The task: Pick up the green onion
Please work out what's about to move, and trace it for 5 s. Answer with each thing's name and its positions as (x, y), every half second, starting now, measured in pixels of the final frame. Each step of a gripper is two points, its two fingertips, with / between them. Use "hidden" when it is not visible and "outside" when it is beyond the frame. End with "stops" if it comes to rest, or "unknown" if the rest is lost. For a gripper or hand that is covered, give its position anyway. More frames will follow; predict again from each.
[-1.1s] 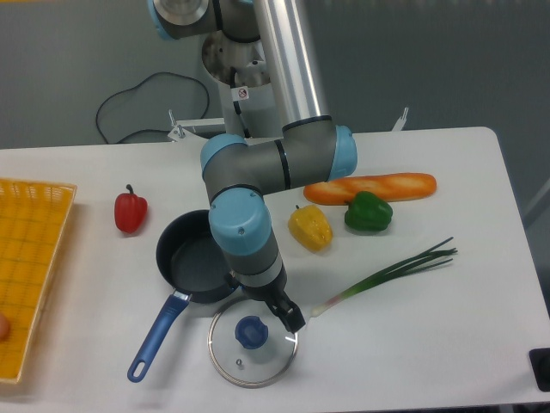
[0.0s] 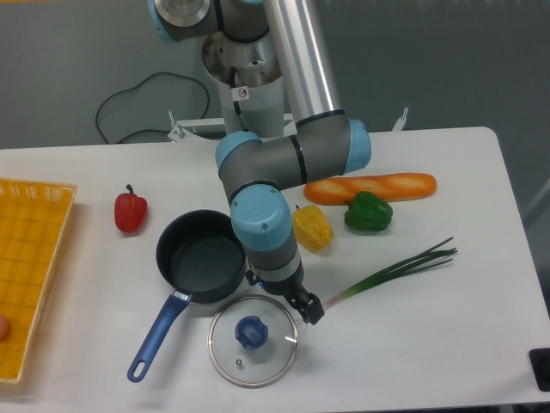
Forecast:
green onion: (385, 275) (385, 275) (385, 275) (385, 275) (385, 275) (385, 275) (385, 275) (385, 275) (385, 276) (380, 271) (377, 267)
gripper: (307, 318)/(274, 287) (321, 316)/(286, 286) (334, 312)/(298, 283) (341, 314)/(307, 284) (329, 324)/(295, 293) (333, 324)/(299, 294) (330, 321)/(300, 294) (330, 322)/(299, 294) (325, 319)/(302, 299) (319, 315)/(307, 305) (323, 321)/(315, 313)

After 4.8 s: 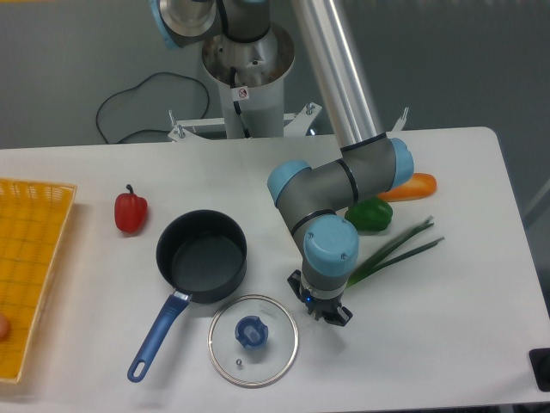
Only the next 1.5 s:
green onion: (374, 265) (380, 269) (378, 250) (370, 232)
gripper: (319, 317)/(311, 309) (326, 321)/(317, 313) (318, 291)/(310, 283) (298, 270)/(291, 260)

